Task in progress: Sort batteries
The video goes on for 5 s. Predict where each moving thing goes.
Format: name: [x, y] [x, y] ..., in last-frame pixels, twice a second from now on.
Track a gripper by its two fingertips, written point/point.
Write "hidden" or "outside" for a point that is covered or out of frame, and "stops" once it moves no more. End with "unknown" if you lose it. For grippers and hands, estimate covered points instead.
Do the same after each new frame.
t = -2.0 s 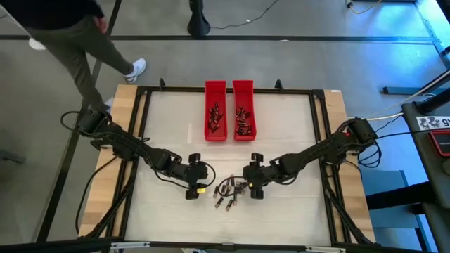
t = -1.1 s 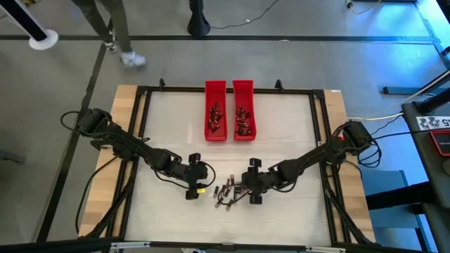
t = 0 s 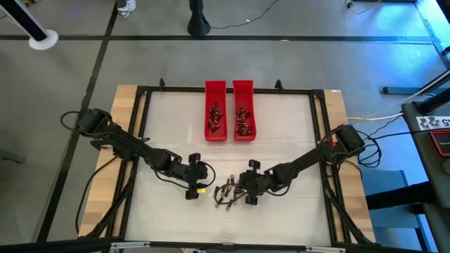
black and copper battery: [240, 184] hidden hidden hidden hidden [214, 124] stops
robot's left gripper: [208, 175]/[207, 185] [207, 176]/[207, 185] [208, 176]/[207, 185] [208, 176]/[208, 186] [211, 176]/[210, 186] [211, 176]/[210, 186] [209, 177]/[209, 186] [216, 189]/[213, 198] [218, 187]/[215, 198] stops
robot's right gripper: [240, 185]/[241, 179] [244, 177]/[244, 176] [238, 161]/[238, 160] [222, 123]/[222, 121] [211, 117]/[211, 115] [212, 117]/[216, 110] [232, 145]/[233, 136] [245, 177]/[246, 168] stops

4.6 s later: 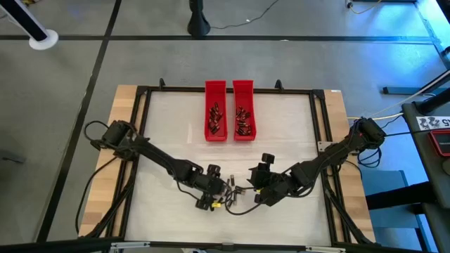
robot's left gripper: [221, 185]/[217, 199] [219, 184]/[215, 198] [218, 188]/[215, 197] [216, 178]/[213, 188] [217, 141]/[216, 151] [215, 110]/[216, 120] [218, 102]/[221, 112] [214, 109]/[216, 121] [217, 146]/[215, 160] [219, 179]/[216, 194] [219, 183]/[216, 197]
robot's right gripper: [247, 179]/[249, 170] [247, 179]/[249, 170] [247, 179]/[249, 170] [248, 179]/[250, 170] [249, 179]/[250, 169] [249, 179]/[250, 170] [249, 179]/[251, 170] [249, 180]/[251, 170] [249, 180]/[251, 171] [246, 187]/[248, 178] [239, 190]/[241, 182]

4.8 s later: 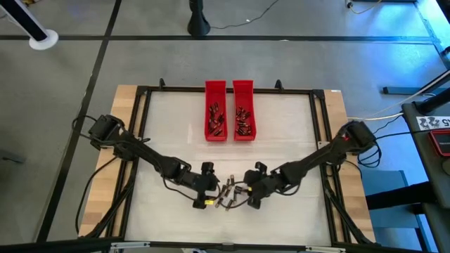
black and copper battery: [240, 189] hidden hidden hidden hidden hidden hidden hidden hidden hidden [214, 119]
robot's left gripper: [219, 183]/[217, 197] [217, 185]/[214, 199] [216, 186]/[213, 200] [216, 186]/[213, 200] [215, 186]/[212, 200] [212, 185]/[208, 199] [203, 169]/[202, 184] [194, 162]/[196, 177] [193, 163]/[195, 178] [193, 163]/[196, 177] [197, 165]/[199, 180]
robot's right gripper: [243, 190]/[245, 182] [239, 188]/[241, 182] [239, 189]/[240, 184] [241, 188]/[243, 183] [247, 183]/[247, 181] [246, 162]/[247, 160] [225, 140]/[226, 138] [217, 112]/[218, 110] [213, 111]/[213, 110] [214, 114]/[216, 109] [225, 138]/[226, 132]

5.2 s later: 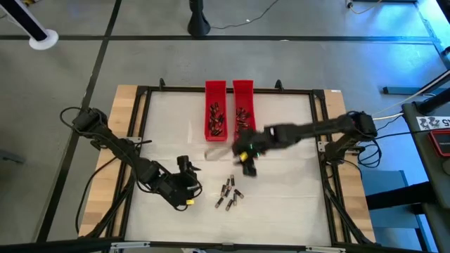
robot's left gripper: [201, 170]/[202, 185] [212, 179]/[211, 194] [215, 183]/[214, 193] [216, 182]/[214, 191] [215, 182]/[214, 191] [215, 182]/[214, 191] stops
robot's right gripper: [233, 163]/[233, 156] [243, 185]/[244, 179] [239, 200]/[241, 194] [239, 199]/[241, 193] [237, 192]/[240, 187] [243, 184]/[247, 180] [243, 184]/[247, 179] [239, 181]/[244, 172] [240, 180]/[242, 174] [240, 178]/[240, 176] [241, 163]/[242, 161]

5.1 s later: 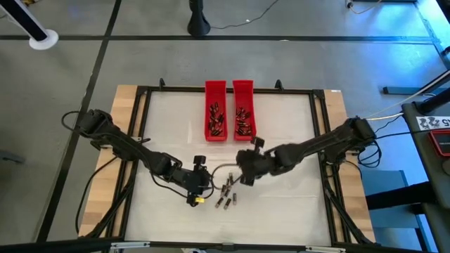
robot's left gripper: [213, 178]/[212, 187] [207, 161]/[207, 171] [202, 159]/[203, 168] [202, 159]/[203, 168] [201, 162]/[202, 170] [207, 172]/[206, 181] [223, 175]/[222, 184] [231, 175]/[231, 183] [233, 172]/[234, 183] stops
robot's right gripper: [240, 159]/[240, 157] [218, 126]/[218, 124] [214, 106]/[215, 105] [213, 109]/[216, 104] [221, 119]/[225, 109] [240, 162]/[243, 149] [250, 178]/[256, 165] [252, 178]/[258, 166] stops

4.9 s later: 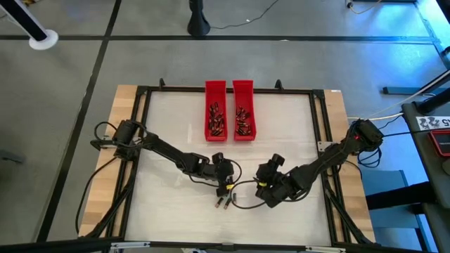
black and copper battery: [231, 178] hidden hidden hidden hidden hidden [179, 141] [175, 137] [171, 134] [169, 133] hidden
black and copper battery: hidden hidden [210, 195] [204, 202] [195, 210] [187, 218] [177, 227] [165, 239] hidden hidden hidden
robot's left gripper: [232, 170]/[234, 184] [231, 171]/[233, 185] [231, 173]/[232, 183] [233, 164]/[234, 173] [220, 123]/[223, 132] [215, 105]/[219, 115] [195, 109]/[200, 122] [158, 179]/[156, 192] [159, 213]/[156, 224] [164, 182]/[166, 192] [169, 138]/[174, 146]
robot's right gripper: [254, 178]/[260, 166] [254, 177]/[260, 166] [254, 177]/[260, 166] [254, 177]/[260, 166] [254, 178]/[260, 166] [253, 178]/[259, 167] [231, 199]/[230, 184] [216, 196]/[213, 182] [211, 193]/[209, 179] [208, 183]/[209, 168] [218, 193]/[218, 178]

